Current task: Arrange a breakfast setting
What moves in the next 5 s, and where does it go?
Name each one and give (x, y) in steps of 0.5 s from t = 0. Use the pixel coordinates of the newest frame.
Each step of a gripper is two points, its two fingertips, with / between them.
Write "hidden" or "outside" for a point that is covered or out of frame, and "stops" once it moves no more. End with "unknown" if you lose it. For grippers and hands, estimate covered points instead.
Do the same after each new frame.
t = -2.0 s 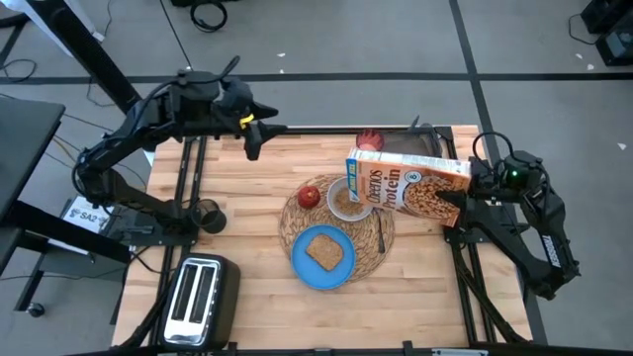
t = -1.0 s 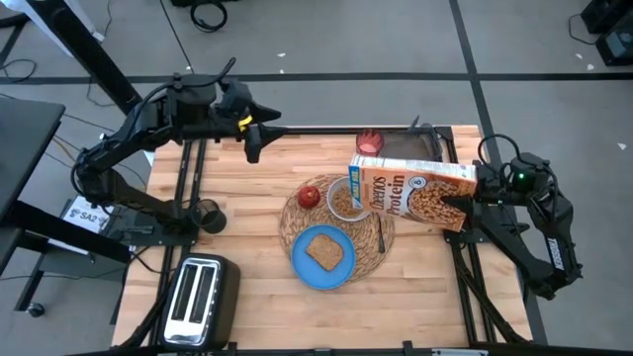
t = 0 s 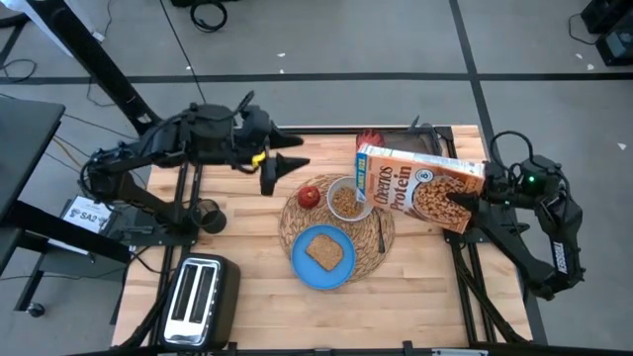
orange Cheerios cereal box: (418, 187) (413, 188) (407, 187) (405, 190) (410, 191) (413, 192) (416, 191) (419, 189) (423, 184) (446, 169) (523, 134)
robot's left gripper: (303, 141)/(308, 159) (320, 154)/(324, 173) (327, 149)/(333, 167) (326, 144)/(332, 161) (326, 144)/(332, 160) (331, 133)/(337, 150) (323, 117)/(329, 134) (322, 115)/(328, 132) (315, 113)/(320, 130) (313, 123)/(319, 140) (324, 115)/(330, 133)
robot's right gripper: (443, 193)/(445, 181) (439, 192)/(440, 180) (431, 192)/(433, 180) (431, 193)/(432, 181) (437, 194)/(437, 182) (438, 194)/(439, 182) (442, 198)/(443, 186) (442, 196)/(443, 184) (446, 195)/(446, 183) (462, 186)/(460, 173) (497, 168)/(493, 150)

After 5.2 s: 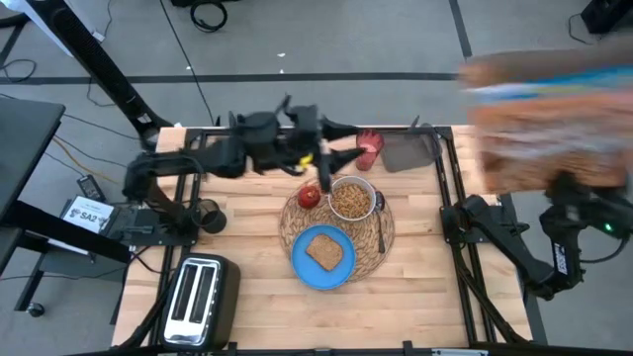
orange Cheerios cereal box: (554, 121) (514, 111) (475, 101) (440, 90) (417, 78) (403, 80) (395, 81) (376, 76) (340, 86) (299, 106) (257, 126)
robot's left gripper: (355, 127)/(361, 146) (392, 142)/(396, 167) (400, 146)/(405, 170) (399, 126)/(404, 147) (392, 106)/(398, 125) (388, 95)/(391, 111) (377, 80)/(378, 99) (372, 77)/(373, 90) (295, 54)/(303, 67) (247, 97)/(259, 104) (239, 132)/(250, 135)
robot's right gripper: (554, 162)/(549, 139) (576, 159)/(567, 135) (514, 142)/(504, 124) (471, 119)/(461, 104) (440, 111)/(432, 97) (431, 110)/(426, 95) (419, 110)/(414, 97) (417, 122)/(409, 100) (418, 130)/(410, 106) (428, 127)/(419, 105) (395, 129)/(398, 116)

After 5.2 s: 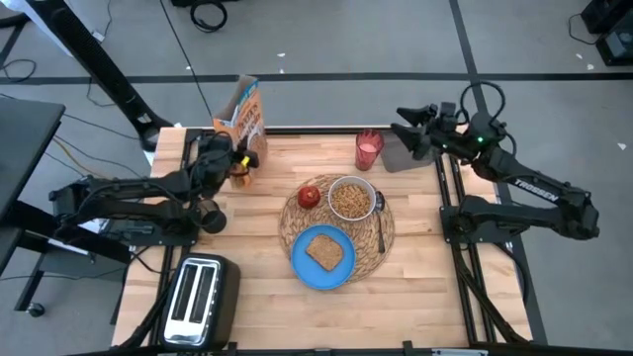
robot's left gripper: (237, 134)/(249, 136) (226, 136)/(240, 138) (223, 143)/(240, 148) (208, 162)/(223, 172) (215, 182)/(224, 194) (290, 171)/(297, 188) (313, 189)/(318, 205) (309, 187)/(312, 197) (310, 190)/(312, 200) (309, 193)/(310, 198) (307, 195)/(308, 200)
robot's right gripper: (391, 123)/(396, 109) (371, 132)/(376, 118) (369, 141)/(372, 126) (370, 146)/(371, 129) (370, 152)/(371, 132) (369, 152)/(371, 131) (370, 159)/(369, 139) (369, 165)/(367, 145) stops

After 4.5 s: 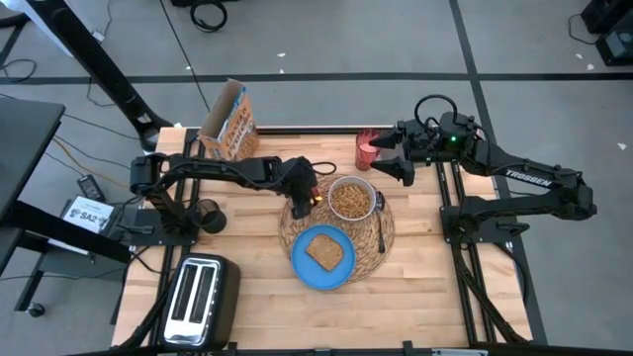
robot's left gripper: (309, 193)/(310, 198) (307, 195)/(308, 200) (307, 196)/(307, 199) (312, 188)/(312, 192) (346, 187)/(347, 190) (347, 192)/(349, 199) (330, 176)/(332, 185) (325, 177)/(325, 184) (325, 181)/(326, 188) (331, 184)/(331, 191) (330, 187)/(331, 193)
robot's right gripper: (369, 164)/(367, 144) (369, 163)/(367, 144) (369, 163)/(367, 143) (369, 163)/(367, 144) (383, 170)/(382, 149) stops

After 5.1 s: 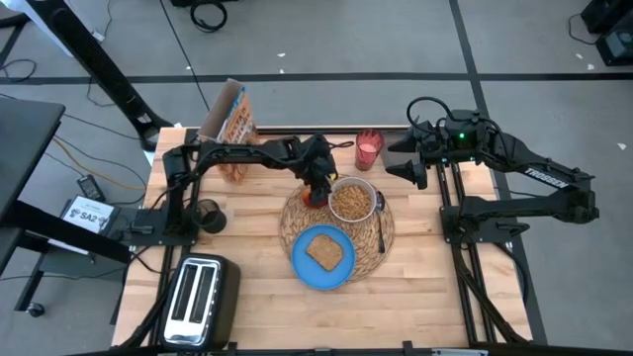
red apple: (315, 197) (308, 202) (304, 207) (302, 207) (294, 207) (286, 208) (283, 208) (287, 207) (304, 199) (313, 190) (318, 193)
robot's left gripper: (330, 189)/(331, 193) (321, 192)/(321, 192) (324, 187)/(324, 188) (322, 194)/(323, 201) (310, 197)/(312, 204) (307, 201)/(308, 209) (300, 200)/(302, 206) (301, 203)/(302, 203) (318, 189)/(318, 190) (323, 177)/(324, 177) (328, 181)/(328, 181)
robot's right gripper: (384, 170)/(386, 151) (384, 170)/(386, 151) (384, 170)/(386, 151) (384, 170)/(386, 151) (384, 171)/(386, 152) (384, 171)/(386, 152) (384, 171)/(386, 152) (384, 171)/(385, 151) (384, 171)/(385, 151) (385, 178)/(385, 158) (386, 187)/(384, 167)

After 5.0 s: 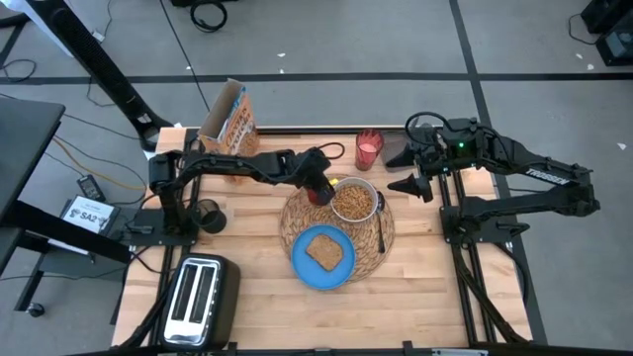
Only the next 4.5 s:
robot's left gripper: (328, 181)/(328, 181) (324, 188)/(324, 188) (317, 184)/(321, 188) (315, 181)/(321, 187) (313, 183)/(319, 189) (313, 185)/(316, 190) (282, 177)/(282, 177) (220, 173)/(220, 174) (213, 191)/(212, 193) (235, 210)/(234, 212)
robot's right gripper: (386, 187)/(384, 167) (386, 187)/(384, 167) (386, 187)/(384, 167) (387, 189)/(384, 168) (387, 178)/(386, 156) (389, 159)/(389, 157) (388, 175)/(388, 173) (391, 186)/(391, 184) (399, 197)/(399, 196) (404, 202)/(404, 202)

